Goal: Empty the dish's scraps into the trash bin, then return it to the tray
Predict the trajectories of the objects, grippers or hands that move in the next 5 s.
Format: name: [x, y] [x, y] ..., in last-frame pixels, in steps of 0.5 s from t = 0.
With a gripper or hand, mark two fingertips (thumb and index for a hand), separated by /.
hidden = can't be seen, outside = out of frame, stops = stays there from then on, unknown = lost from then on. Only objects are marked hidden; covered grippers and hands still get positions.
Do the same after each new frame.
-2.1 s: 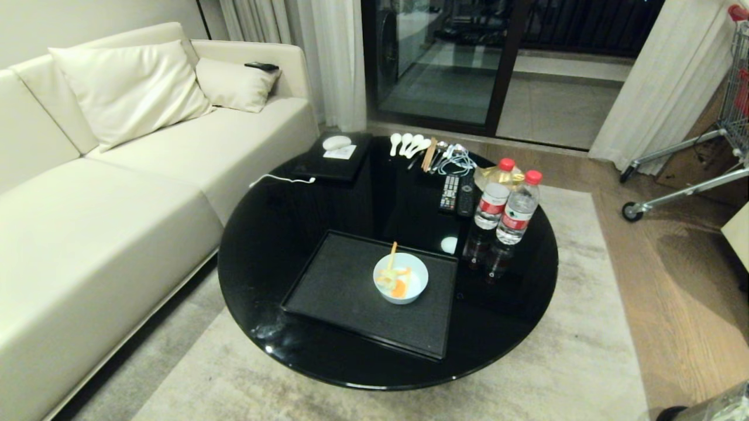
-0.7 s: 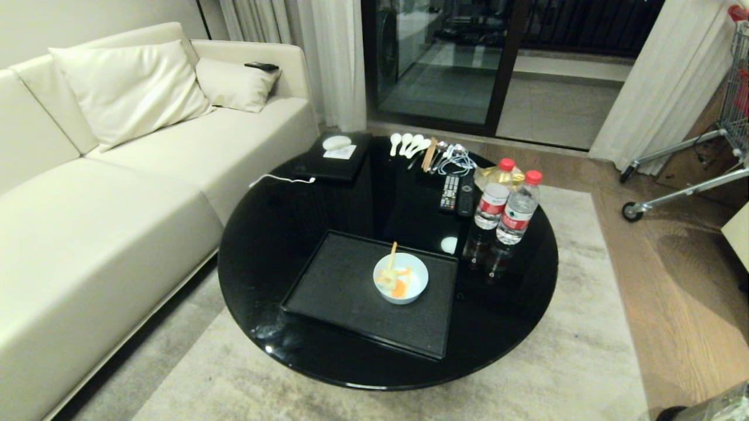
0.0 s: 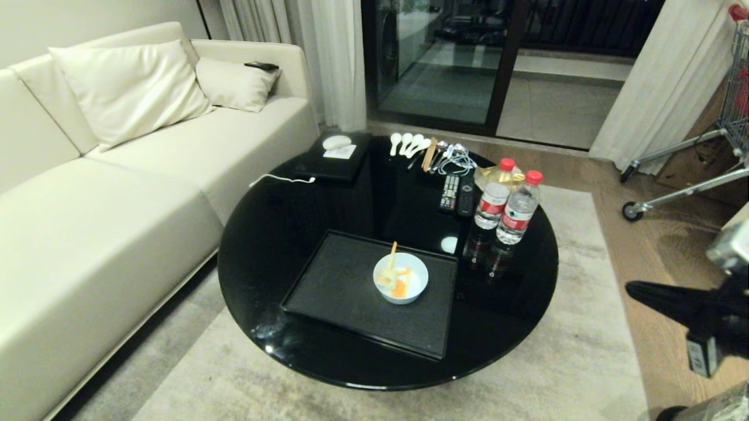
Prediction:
robot's right gripper: [623, 287]/[624, 286] [496, 226]/[497, 225] [456, 256]/[457, 256] [430, 274]/[435, 275] [400, 273]/[431, 278] [398, 270]/[437, 275] [407, 273]/[448, 277] [407, 272]/[448, 276] [406, 273]/[447, 276] [421, 277]/[439, 278] [429, 279]/[431, 279]

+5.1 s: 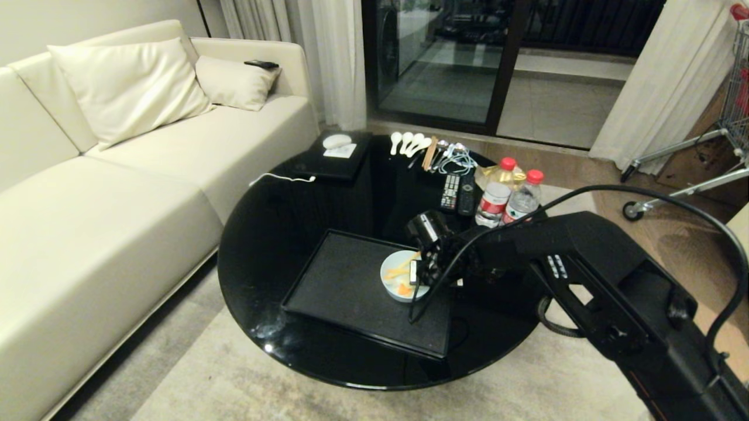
light blue bowl: [406, 276] [418, 271] [430, 265] [446, 261] [491, 261] [557, 293] [610, 326] [646, 369] [661, 388] [667, 393] [672, 401]
fruit peel scraps: [401, 278] [413, 273] [425, 267] [441, 262] [486, 262] [551, 293] [602, 327] [638, 372] [652, 393] [659, 398] [664, 406]
black phone: [262, 66] [262, 66] [262, 66] [262, 66] [262, 66] [262, 66] [262, 66] [262, 66] [256, 49] [319, 25] [390, 16]
green hand fan: hidden hidden hidden hidden [619, 71] [517, 58] [429, 41] [431, 30] [426, 27] [445, 33] [519, 42]
human hand on the left: outside outside outside outside outside outside [372, 5]/[365, 7] [308, 35]/[296, 42] [266, 46]/[247, 47] [327, 30]/[312, 29] [397, 24]/[386, 35]
human hand on the right: outside outside outside outside [627, 63]/[631, 74] [536, 50]/[540, 60] [451, 31]/[456, 39] [436, 9]/[441, 13] [425, 5]/[431, 8] [444, 11]/[449, 13] [507, 17]/[514, 21]
robot's right gripper: [429, 280]/[431, 280] [438, 277]/[439, 277] [449, 271]/[451, 272] [470, 266]/[472, 267] [518, 269]/[520, 270] [585, 300]/[588, 302] [641, 342]/[644, 344] [681, 392]/[685, 394] [692, 410]/[696, 412] [699, 419]/[702, 420] outside

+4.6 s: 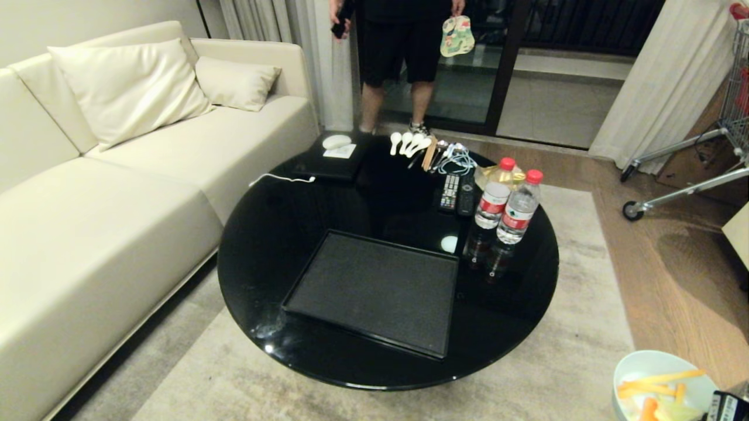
black phone: [342, 20] [416, 16] [682, 25] hidden hidden hidden hidden hidden hidden hidden hidden
green hand fan: [456, 35] [535, 45] [624, 68] hidden hidden hidden hidden hidden hidden hidden hidden
human hand on the left: [349, 26]/[336, 26] [423, 24]/[412, 37] [693, 26]/[673, 42] outside outside outside outside outside outside outside outside
human hand on the right: [454, 13]/[460, 14] [516, 18]/[523, 22] outside outside outside outside outside outside outside outside outside
robot's right gripper: [699, 419]/[702, 420] outside outside outside outside outside [696, 416]/[700, 418] [692, 405]/[696, 407] stops

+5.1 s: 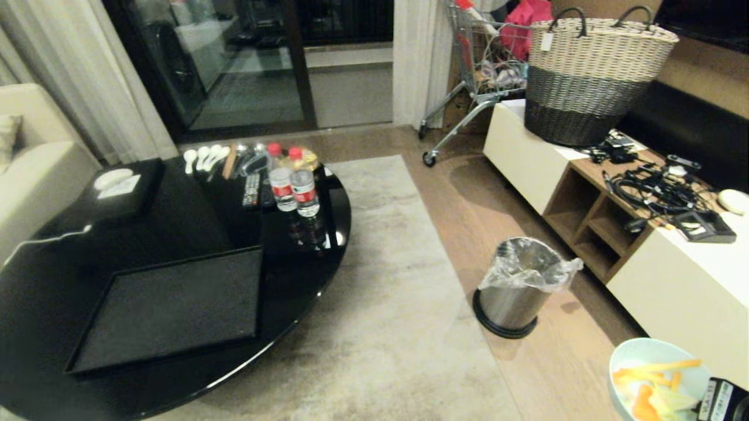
fruit peel scraps: [654, 388] [656, 389] [659, 388] [655, 386] [653, 385] [652, 385] [652, 385] [652, 385] [652, 384] [652, 382] [654, 372]
robot's right gripper: [693, 407]/[697, 409] [695, 408]/[699, 410] [696, 408]/[700, 410] [693, 405]/[697, 407] [690, 403]/[694, 405] [690, 403]/[694, 405] [690, 405]/[693, 407] [689, 403]/[692, 405] [689, 403]/[692, 405] [689, 398]/[693, 400] [691, 386]/[695, 388]

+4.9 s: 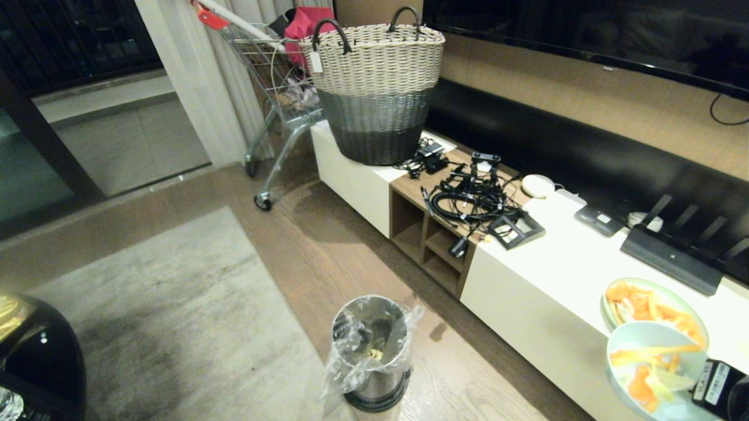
light blue bowl: [659, 371] [668, 365] [667, 371] [665, 376] [659, 375] [634, 362] [612, 348] [592, 326] [549, 291] [483, 253] [432, 230]
fruit peel scraps: [652, 374] [660, 367] [659, 374] [657, 380] [651, 379] [624, 361] [600, 344] [581, 324] [541, 290] [477, 251] [428, 229]
robot's right gripper: [690, 389]/[694, 391] [695, 380]/[699, 382] [698, 395]/[701, 396] [697, 395]/[701, 397] [693, 395]/[697, 396] [663, 376]/[667, 376] [633, 341]/[637, 342] [620, 328]/[623, 328] [574, 287]/[577, 287] [504, 249]/[506, 249] [449, 225]/[451, 225]

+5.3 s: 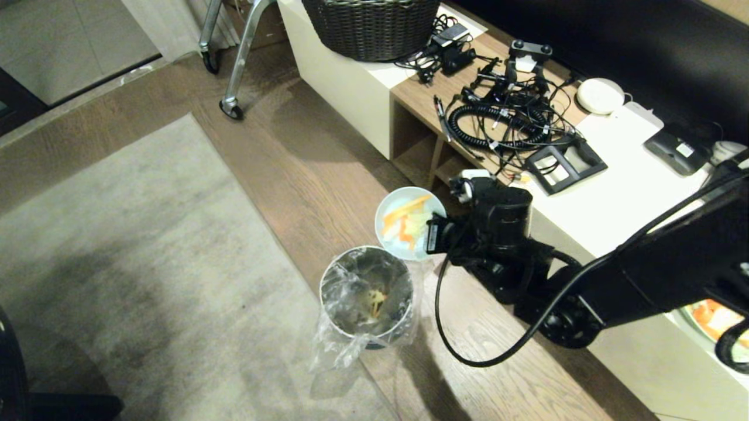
light blue bowl: [411, 223] [400, 226] [389, 229] [377, 238] [373, 240] [372, 243] [375, 249] [375, 243] [371, 234] [367, 225] [360, 222]
fruit peel scraps: [408, 222] [398, 223] [388, 225] [377, 233] [373, 237] [372, 241] [375, 249] [377, 244] [372, 237] [368, 230] [362, 227]
robot's right gripper: [433, 215]/[435, 215] [419, 211]/[421, 210] [412, 211]/[414, 210] [400, 217]/[402, 216] [395, 219]/[398, 218] [392, 223]/[394, 222] [392, 228]/[393, 226] [391, 218]/[392, 217] [388, 204]/[390, 203] [380, 201]/[382, 199] [373, 197]/[374, 195]

